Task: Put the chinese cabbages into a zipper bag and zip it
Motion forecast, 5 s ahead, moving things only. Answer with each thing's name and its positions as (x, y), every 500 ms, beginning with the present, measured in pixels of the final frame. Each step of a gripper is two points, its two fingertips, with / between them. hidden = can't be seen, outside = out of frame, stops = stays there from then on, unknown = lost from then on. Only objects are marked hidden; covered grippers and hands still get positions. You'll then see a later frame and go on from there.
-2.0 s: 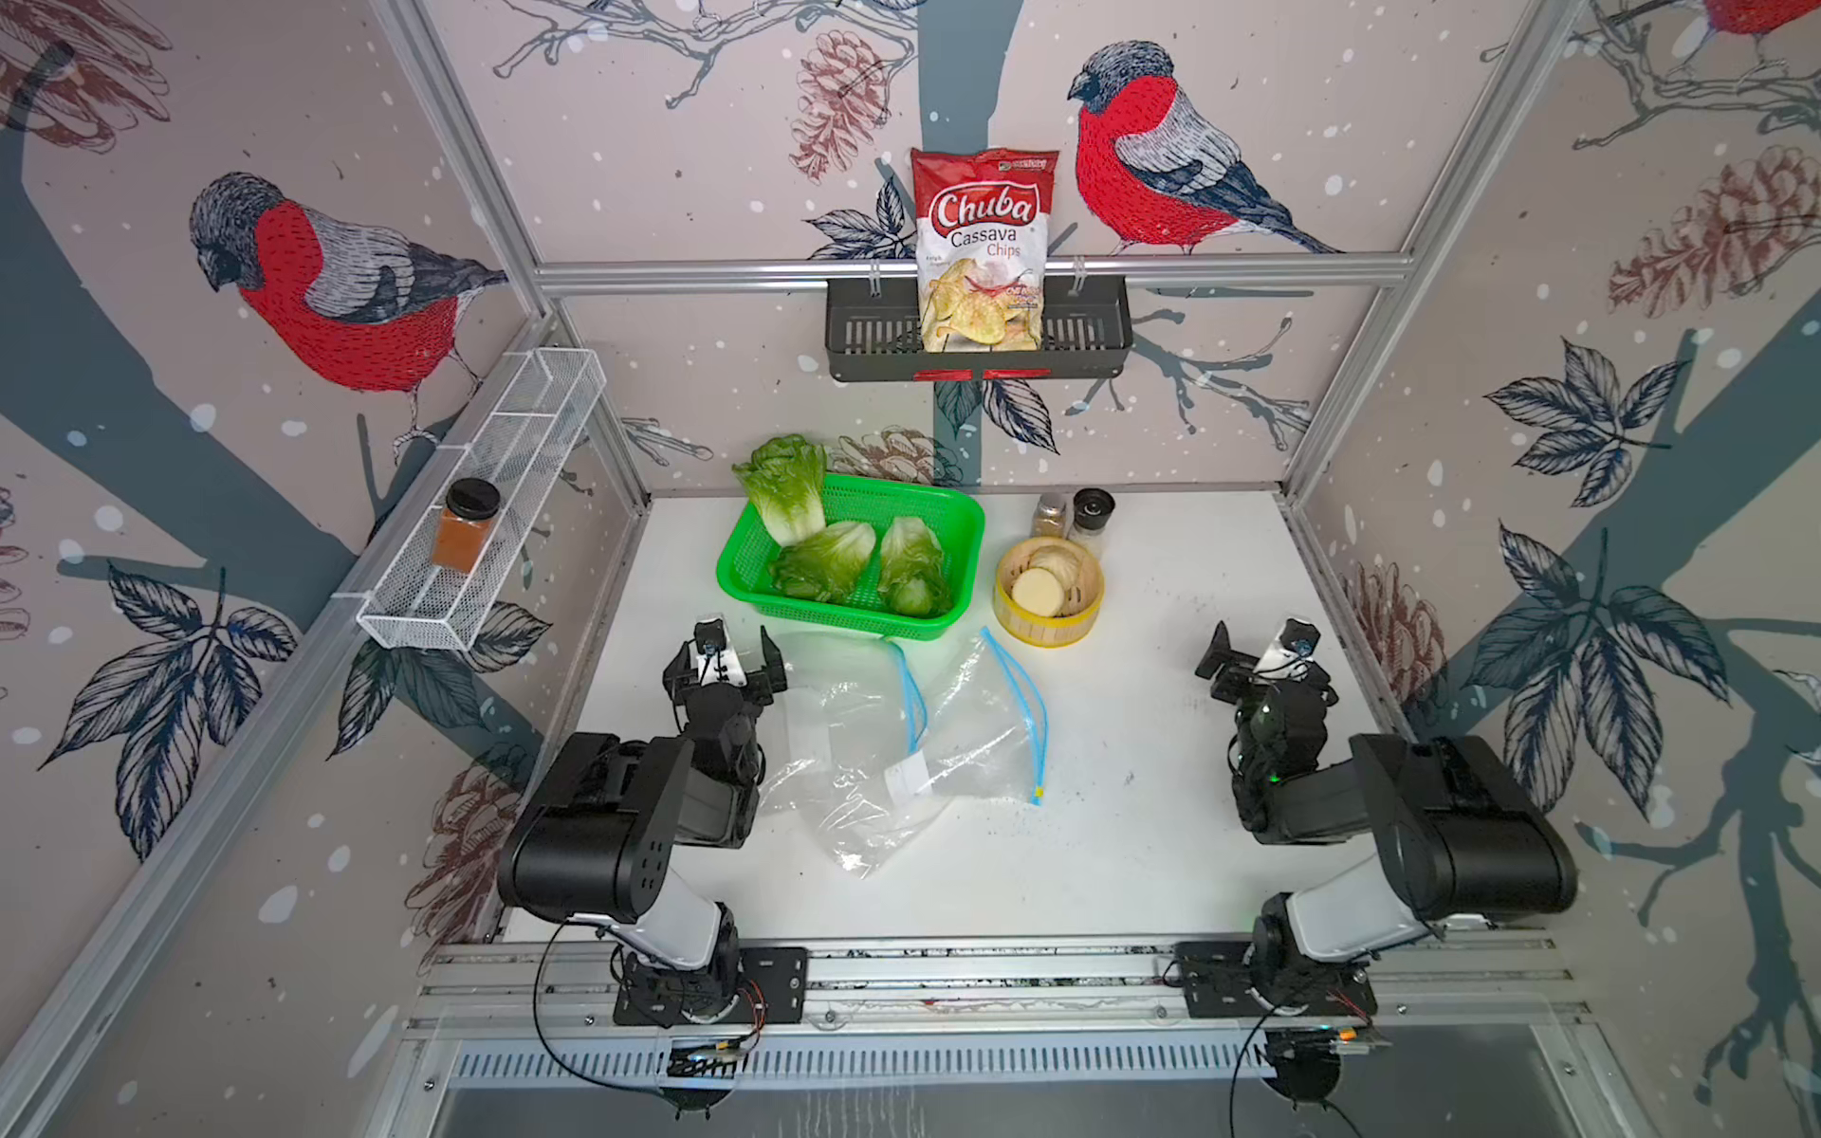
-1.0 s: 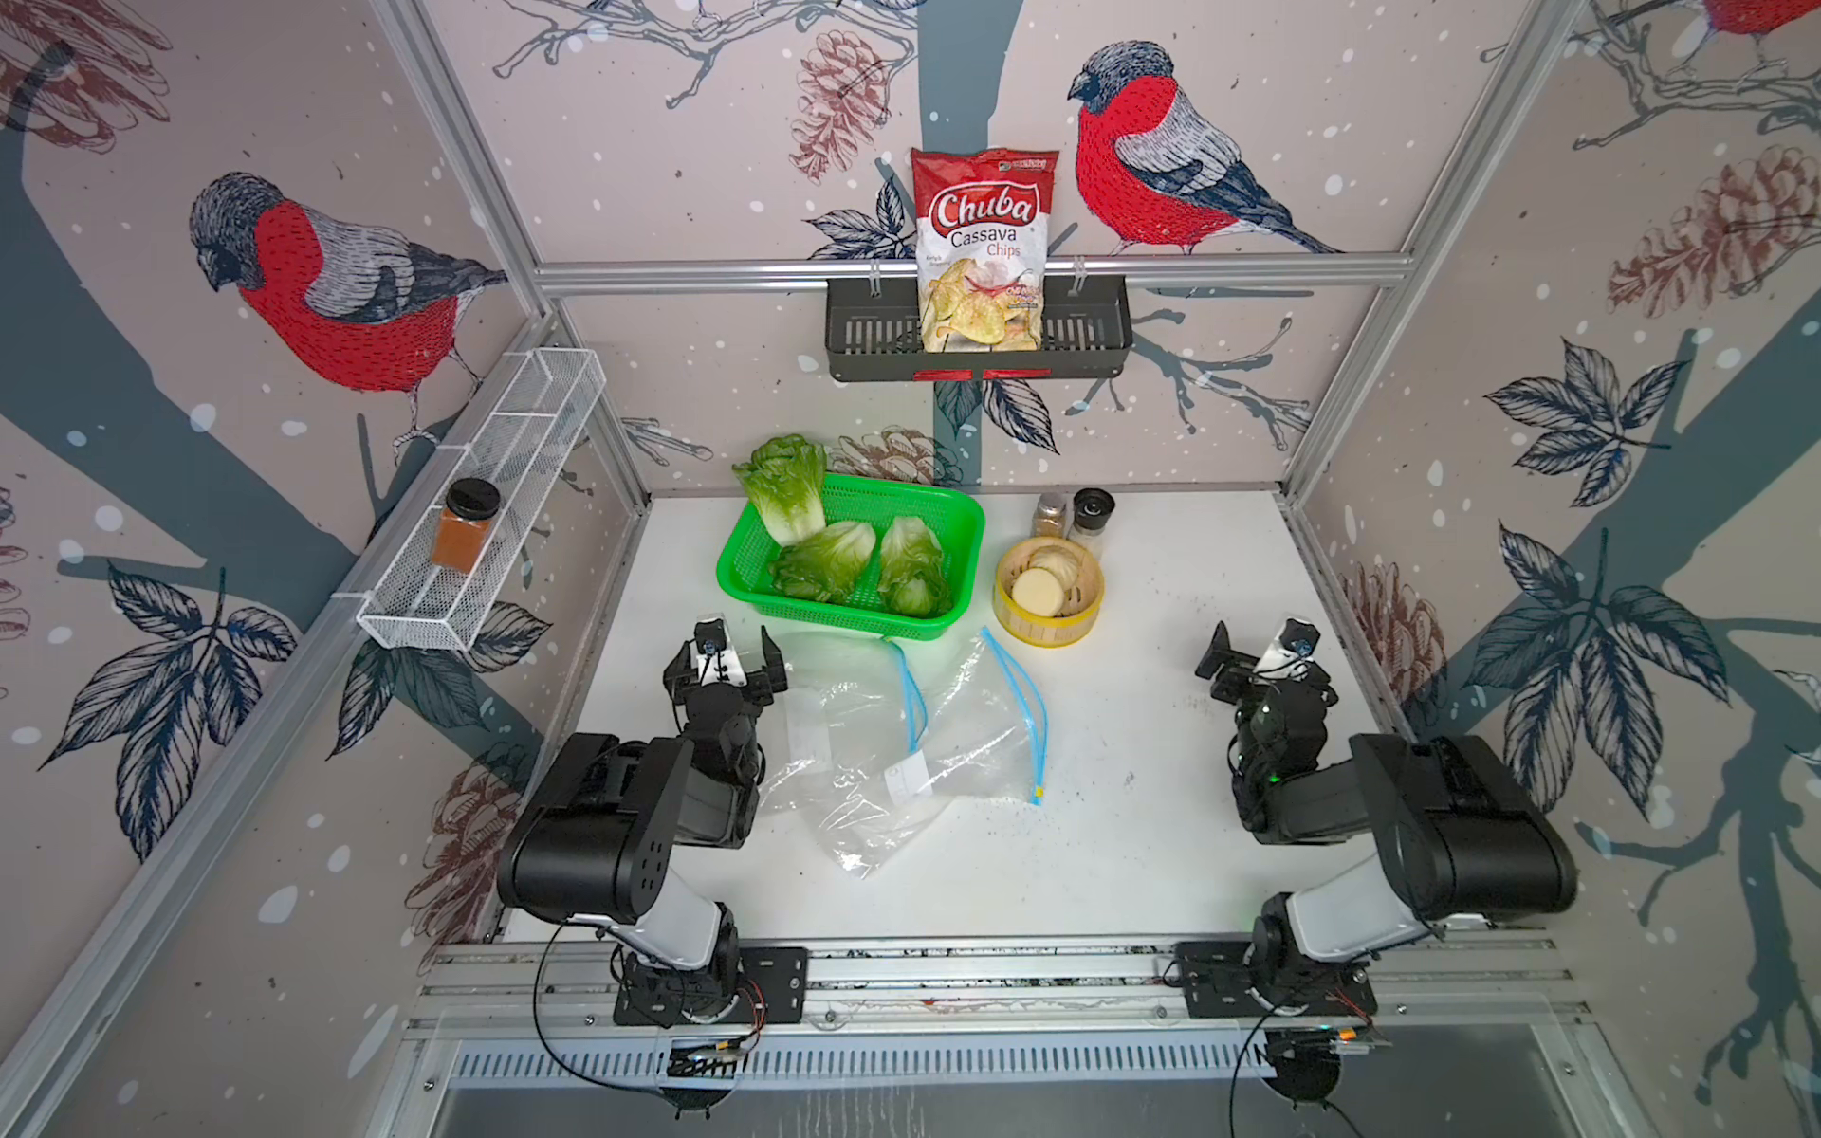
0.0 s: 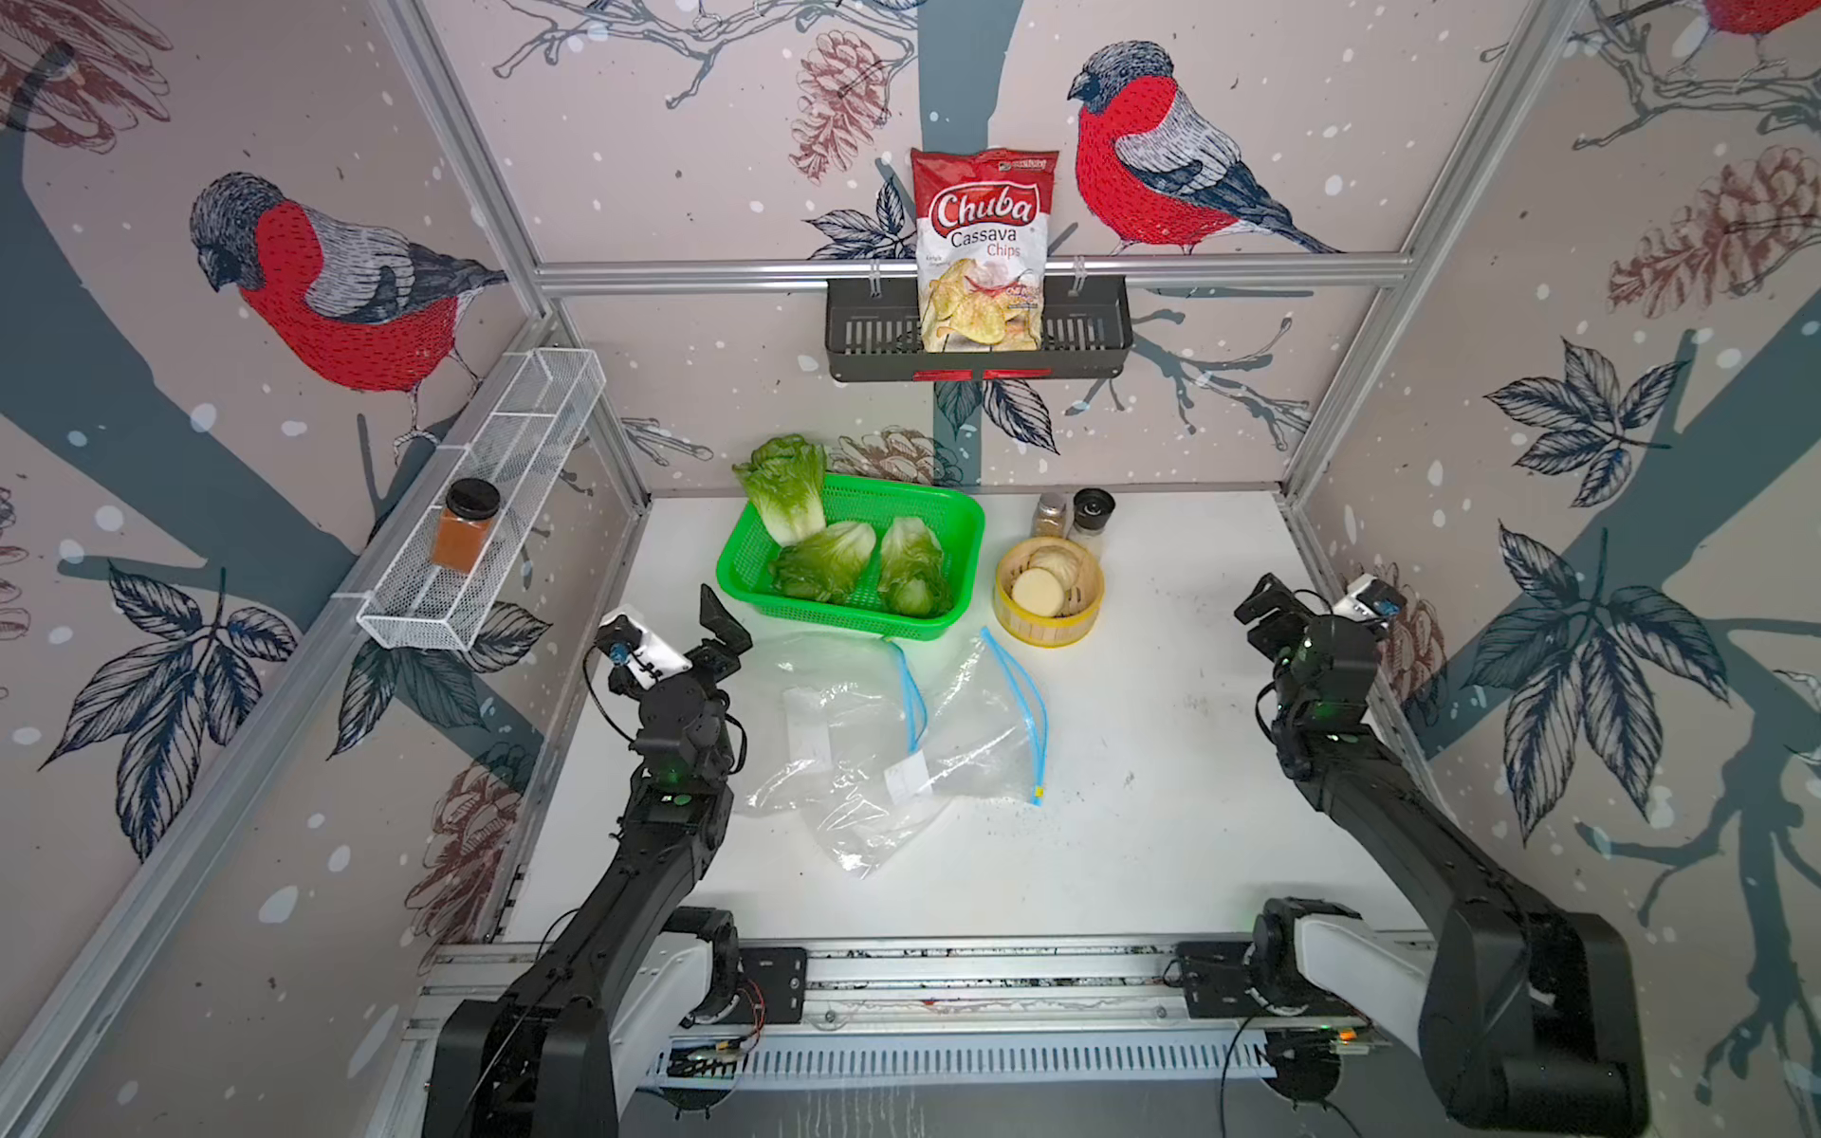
clear zipper bag: (814, 723) (814, 723) (814, 723) (814, 722) (814, 720) (811, 715) (784, 714) (770, 710) (760, 701) (751, 694) (746, 688)
robot's left gripper: (640, 629)/(706, 589) (681, 643)/(742, 605) (794, 664)/(862, 648) (864, 675)/(931, 677) (863, 683)/(912, 690) (870, 683)/(884, 684) (848, 682)/(852, 682) (822, 668)/(824, 668) (791, 642)/(793, 642) (778, 651)/(782, 651) (790, 657)/(793, 657)
robot's right gripper: (1265, 579)/(1321, 624) (1169, 592)/(1225, 626) (1054, 631)/(1111, 650) (1029, 649)/(1084, 667) (1036, 642)/(1088, 662) (1024, 645)/(1075, 663) (972, 645)/(1023, 655) (869, 682)/(917, 679) (850, 682)/(886, 682) (850, 667)/(892, 665) (902, 582)/(946, 592)

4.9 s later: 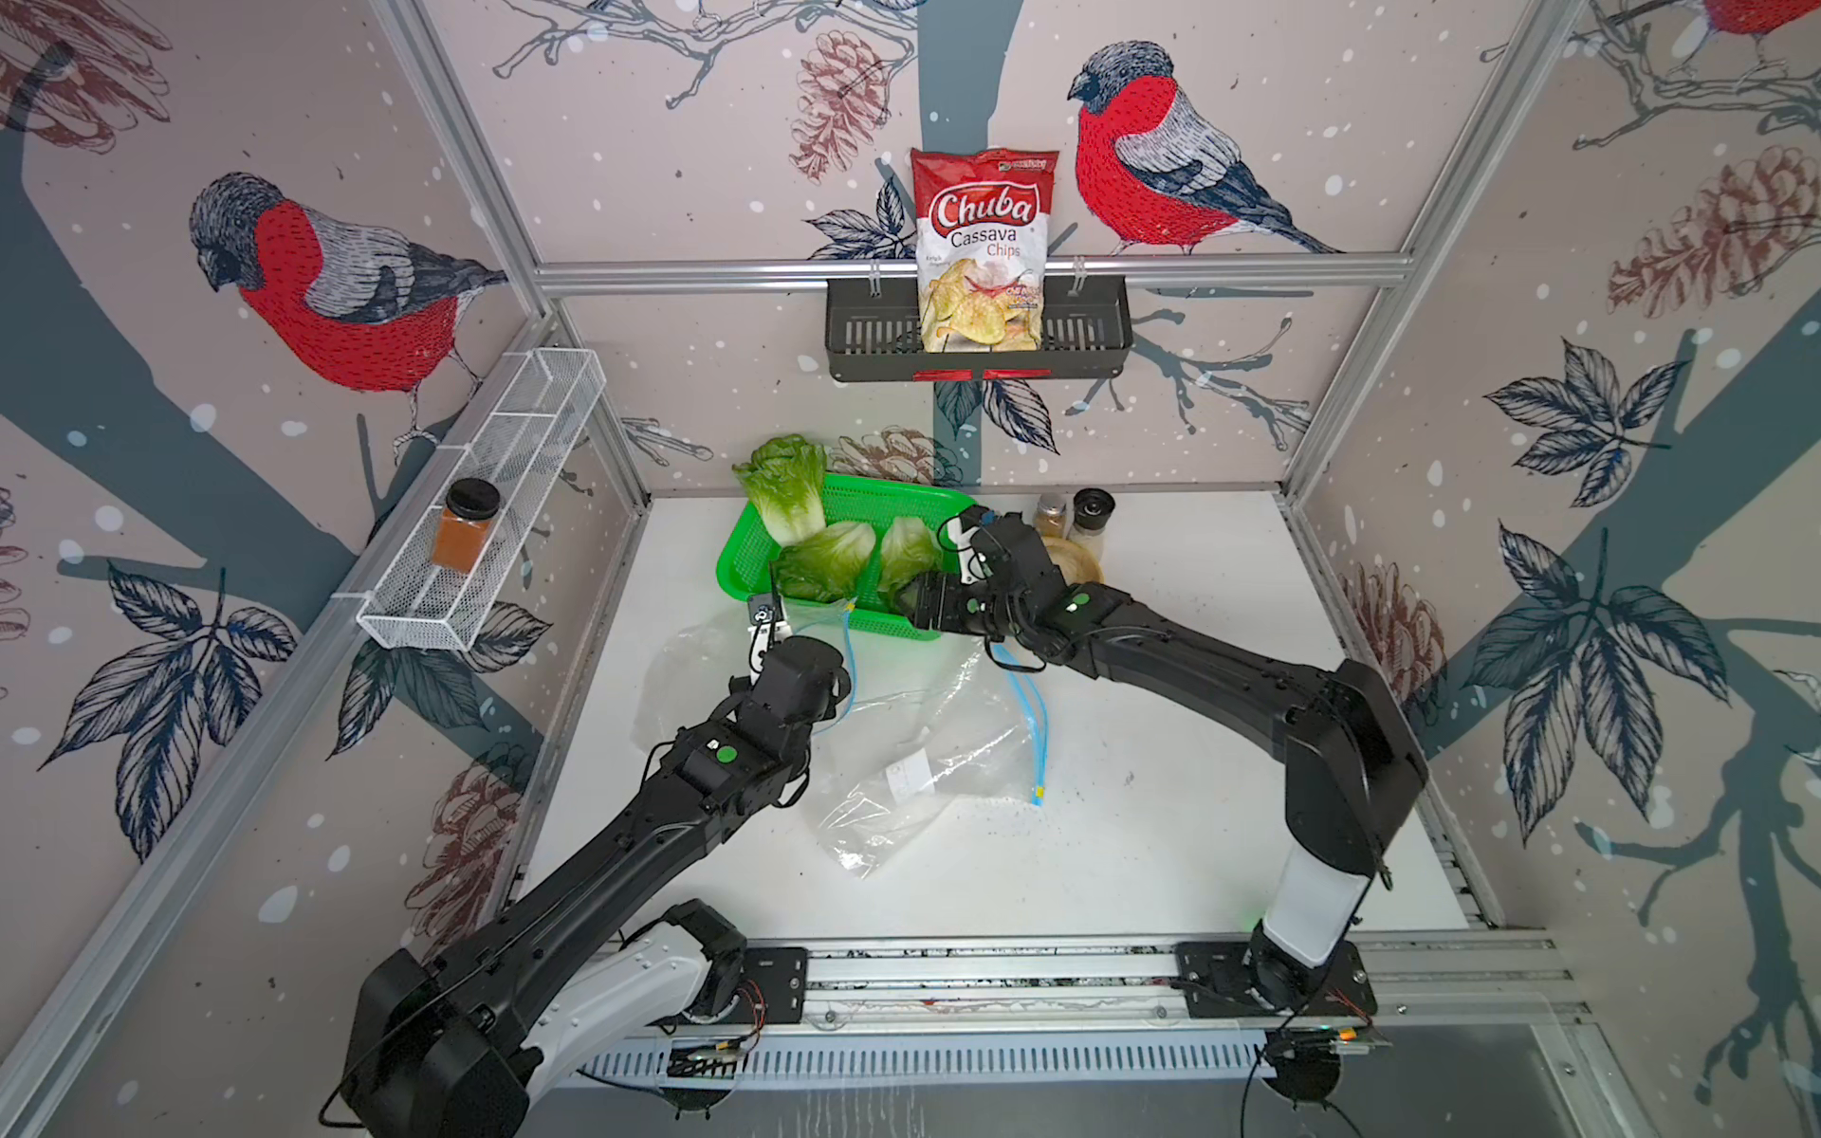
chinese cabbage: (910, 566) (910, 566) (908, 568) (914, 562) (918, 554) (923, 546) (927, 523) (943, 534) (954, 586) (918, 641) (890, 672)
clear zipper bag: (746, 688) (748, 688) (748, 688) (748, 686) (750, 684) (751, 683) (755, 683) (771, 679) (784, 677) stops
robot's left gripper: (786, 659)/(789, 658) (793, 657)/(796, 657) (790, 657)/(794, 657) (787, 657)/(790, 656) (784, 655)/(788, 654) (788, 654)/(791, 653) (791, 654)/(794, 653) (815, 654)/(819, 654) (829, 655)/(832, 654) (829, 647)/(831, 647) (831, 630)/(832, 630)
robot's right gripper: (894, 599)/(938, 604) (884, 572)/(927, 587) (865, 579)/(909, 595) (874, 562)/(917, 581) (906, 540)/(936, 557) (915, 543)/(922, 547) (926, 519)/(930, 520) (956, 535)/(959, 535) (957, 610)/(961, 609) (930, 664)/(933, 662) (922, 693)/(926, 690)

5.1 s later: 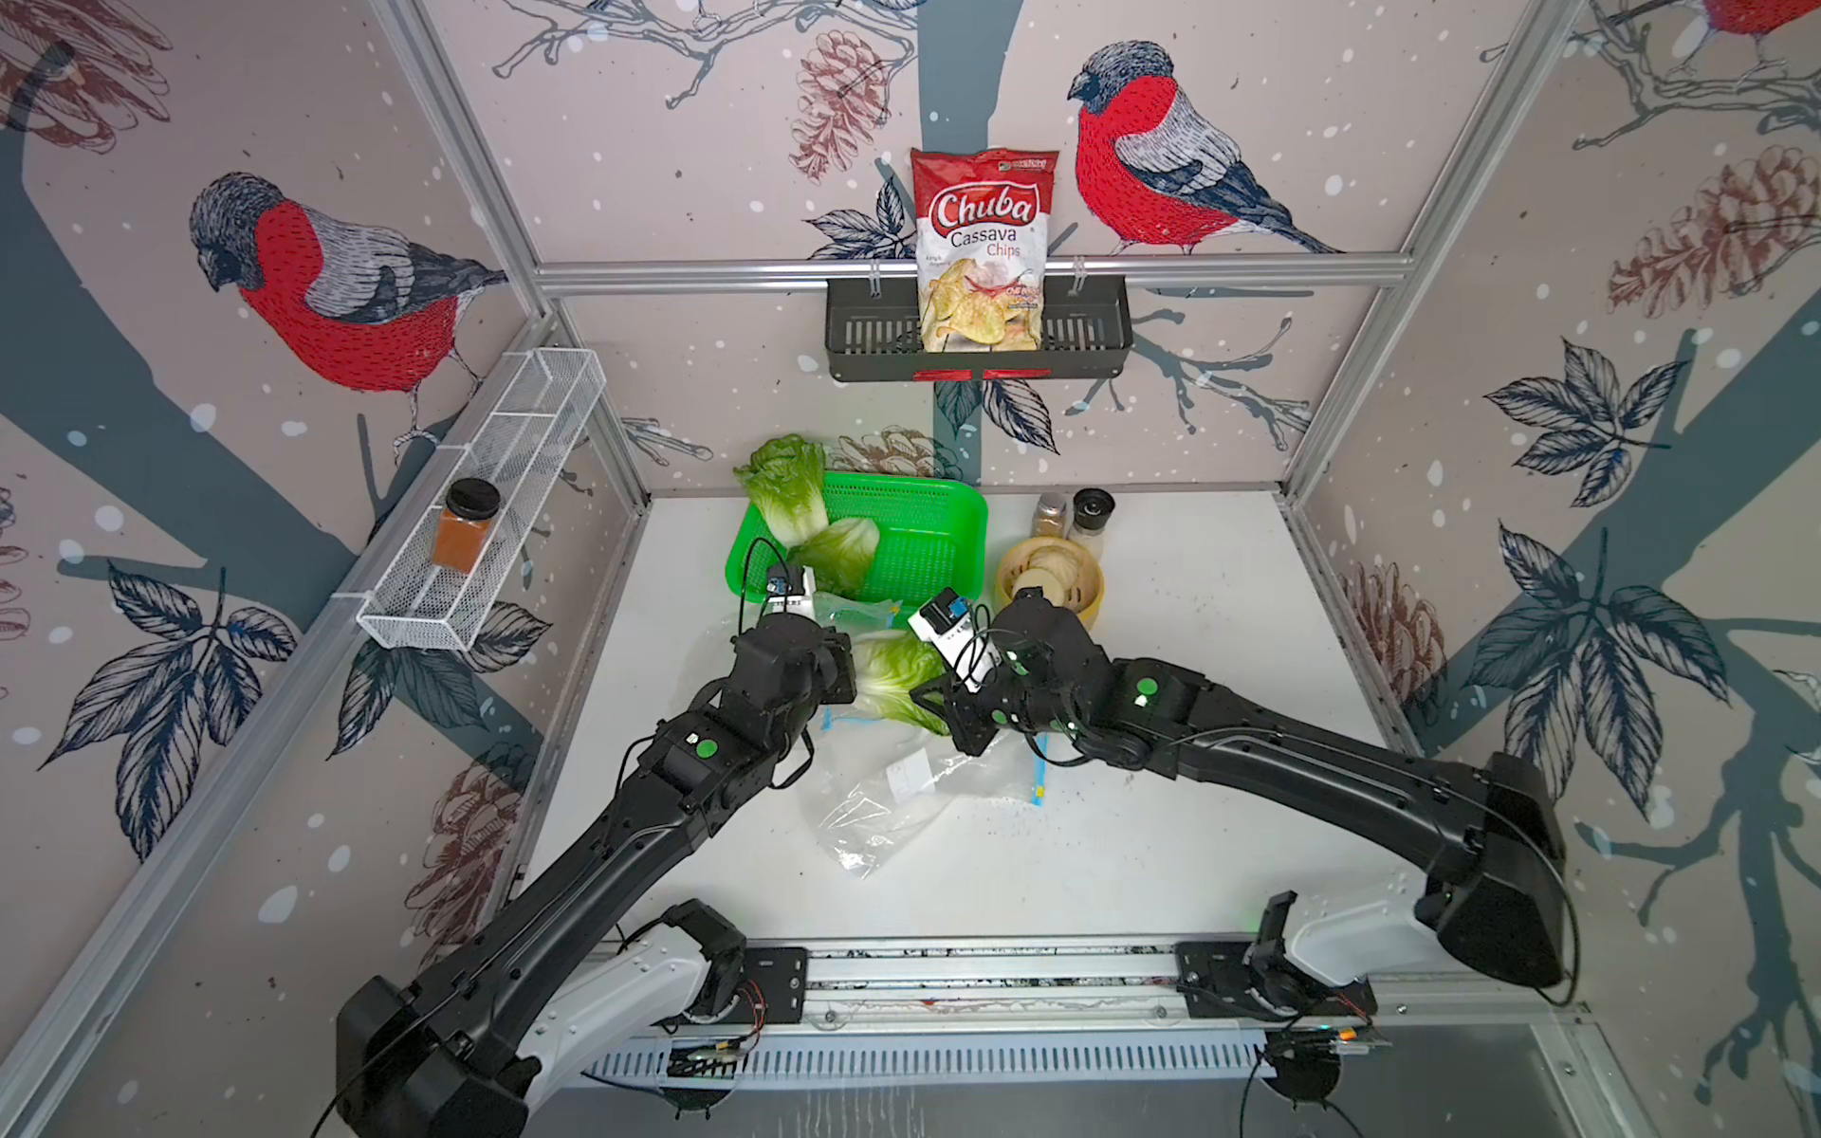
chinese cabbage: (885, 677) (862, 680) (853, 680) (851, 681) (851, 682) (851, 683) (848, 681) (836, 672) (810, 647) (808, 638) (751, 654)
clear zipper bag: (797, 674) (802, 677) (805, 681) (807, 685) (813, 690) (814, 691) (813, 689) (809, 680) (801, 654) (800, 631) (746, 629)
robot's left gripper: (831, 632)/(833, 632) (837, 634)/(839, 634) (844, 633)/(846, 633) (841, 633)/(843, 633) (834, 631)/(836, 631) (831, 630)/(833, 630) (831, 629)/(833, 629) (817, 624)/(819, 624) (765, 585)/(767, 584) (743, 574)/(745, 573) (695, 565)/(697, 565)
robot's right gripper: (914, 695)/(917, 692) (885, 694)/(889, 689) (862, 694)/(865, 690) (859, 689)/(874, 669) (912, 659)/(937, 646) (913, 717)/(933, 715) (901, 714)/(910, 714) (887, 691)/(889, 691) (858, 630)/(860, 630) (843, 578)/(847, 576) (787, 571)/(793, 568)

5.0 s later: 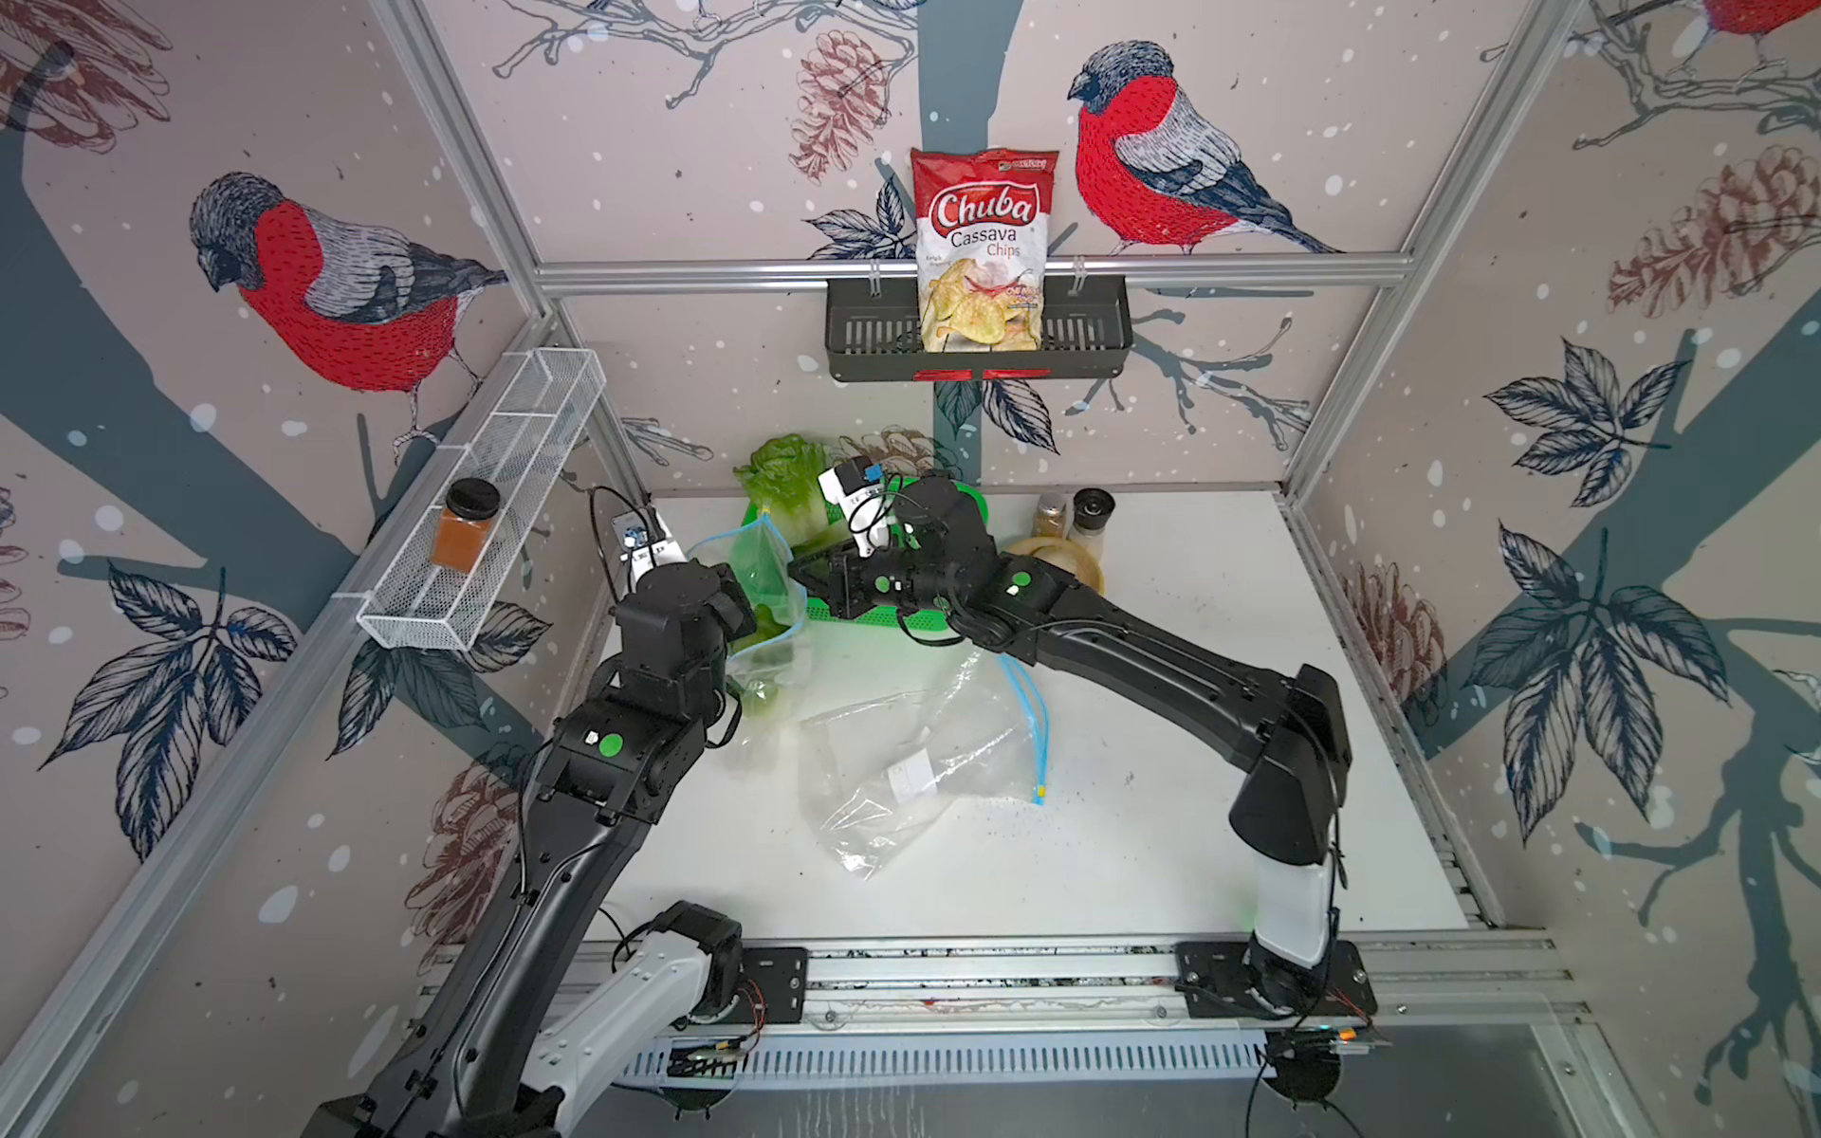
chinese cabbage: (751, 654) (758, 678) (764, 690) (771, 695) stops
chinese cabbage: (831, 558) (833, 558) (836, 560) (852, 568) (871, 582) (876, 592) (872, 596) (874, 594) (881, 587) stops
chinese cabbage: (785, 486) (785, 486) (785, 486) (800, 494) (820, 508) stops
green plastic basket: (856, 552) (856, 552) (859, 552) (876, 560) (900, 572) stops
clear zipper bag: (746, 629) (753, 648) (765, 661) (772, 667) (772, 672) stops
robot's left gripper: (695, 565)/(697, 565) (719, 600)/(721, 600) (738, 600)/(740, 599) (738, 608)/(740, 608) (729, 615)/(731, 614) (724, 619)/(726, 618) stops
robot's right gripper: (787, 571)/(793, 568) (831, 559)/(858, 552) (875, 573)/(911, 573) (899, 587)/(937, 587) (946, 606)/(987, 605) (906, 595)/(954, 586) (856, 606)/(909, 587) (869, 610)/(924, 593) (874, 601)/(930, 583) (889, 602)/(942, 582) (895, 592)/(943, 575)

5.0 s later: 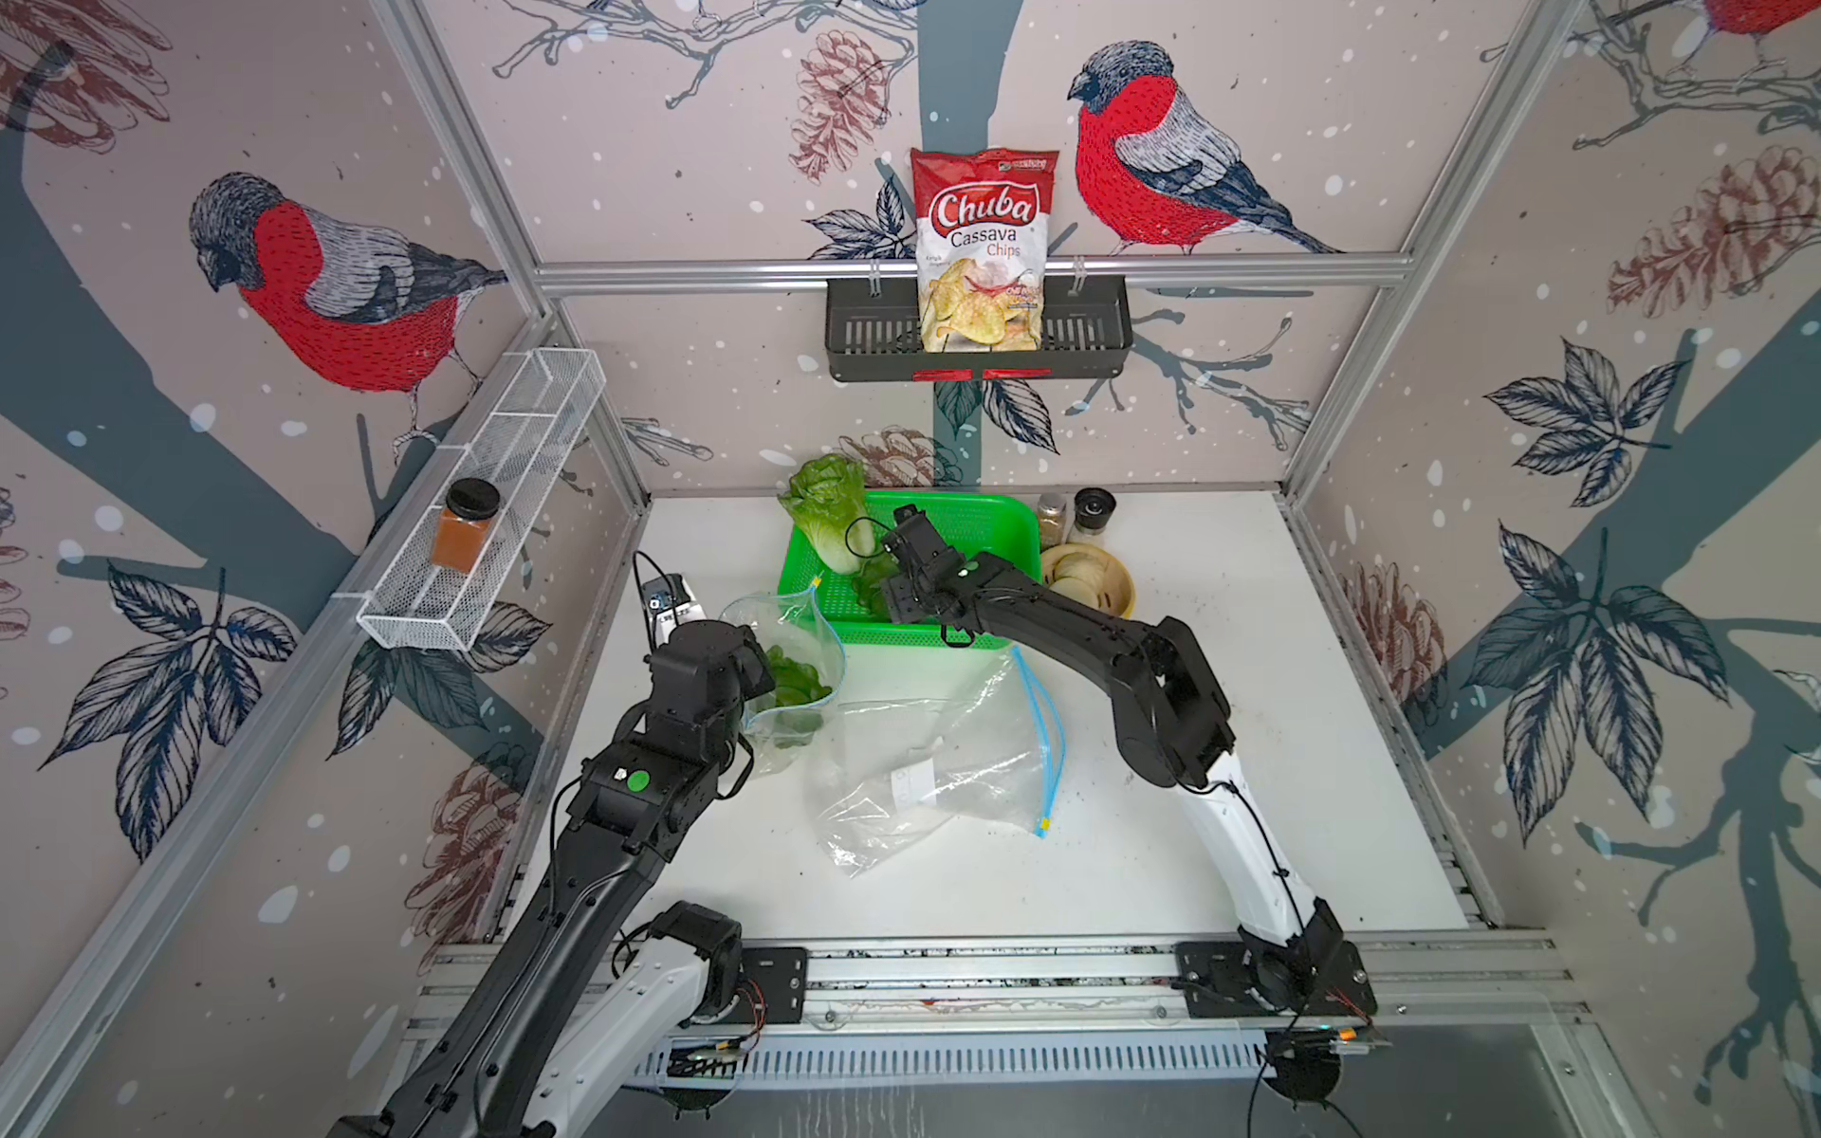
chinese cabbage: (888, 578) (893, 575) (903, 568) (921, 555) (929, 566) (928, 596) (892, 650) (875, 663) (846, 660) (819, 657) (819, 666)
robot's left gripper: (726, 631)/(727, 630) (731, 634)/(733, 634) (737, 632)/(738, 631) (757, 634)/(758, 634) (772, 637)/(773, 636) (776, 634)/(778, 633) (777, 628)/(778, 627) stops
robot's right gripper: (895, 592)/(943, 575) (900, 582)/(938, 569) (918, 559)/(928, 557) (940, 543)/(943, 543) (972, 548)/(976, 547) (965, 583)/(968, 582) (928, 627)/(931, 626) (910, 642)/(912, 640) (861, 637)/(865, 635) (845, 637)/(849, 635) (830, 640)/(857, 623)

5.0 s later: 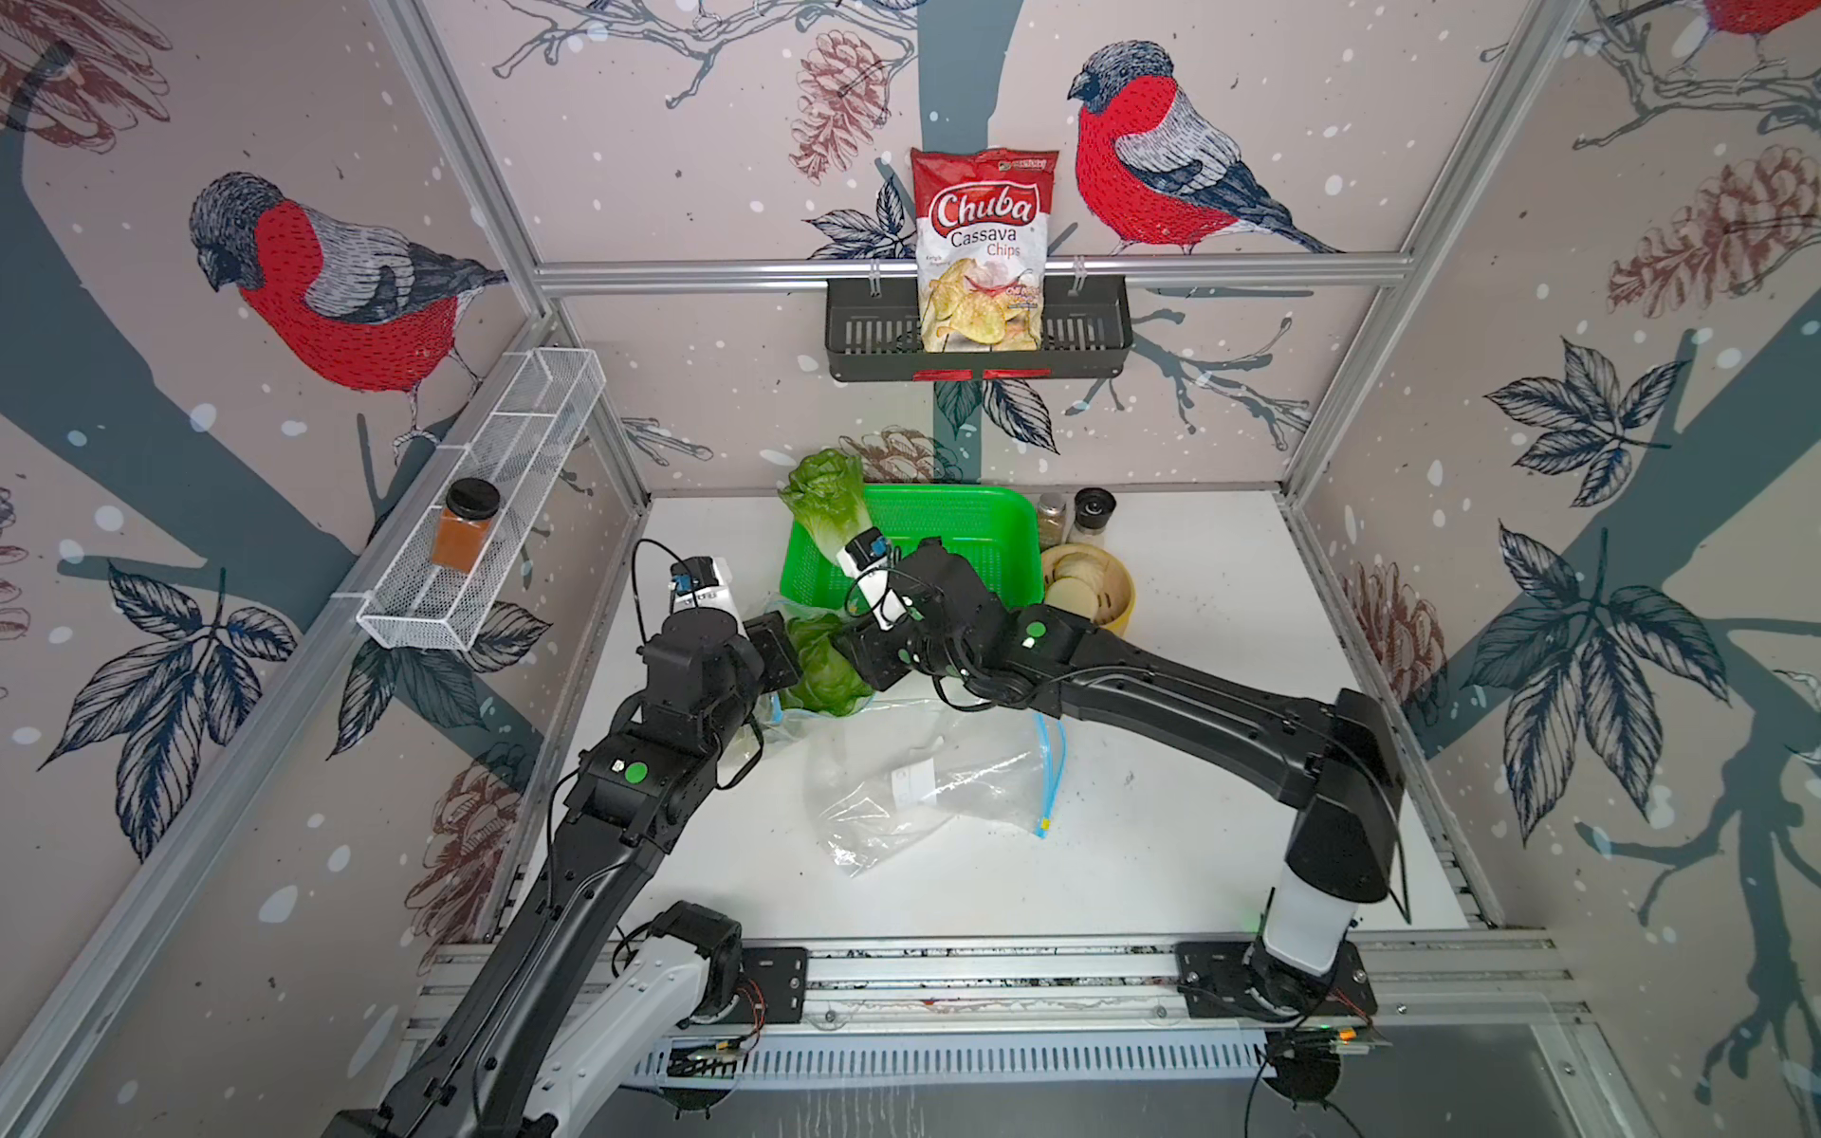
chinese cabbage: (760, 708) (760, 708) (760, 708) (760, 708) (760, 708) (763, 708) (777, 686) (807, 668) (819, 664) stops
chinese cabbage: (819, 666) (822, 683) (821, 687) (819, 688) (817, 683) (819, 674) (802, 629) (815, 609) (822, 610) stops
clear zipper bag: (774, 688) (782, 694) (782, 697) (782, 697) (782, 694) (788, 688) (794, 652) (812, 631) (819, 627) stops
robot's left gripper: (777, 617)/(778, 616) (773, 622)/(775, 621) (775, 624)/(776, 623) (775, 620)/(777, 620) (779, 620)/(780, 619) (782, 621)/(784, 621) (754, 567)/(756, 567) (778, 552)/(780, 552) stops
robot's right gripper: (830, 640)/(857, 623) (901, 667)/(927, 662) (870, 712)/(886, 714) (870, 721)/(884, 723) (862, 715)/(875, 717) (860, 702)/(864, 703) (836, 646)/(837, 646) (841, 627)/(843, 627) (844, 595)/(847, 595) (846, 602)/(855, 601) (865, 583)/(896, 582)

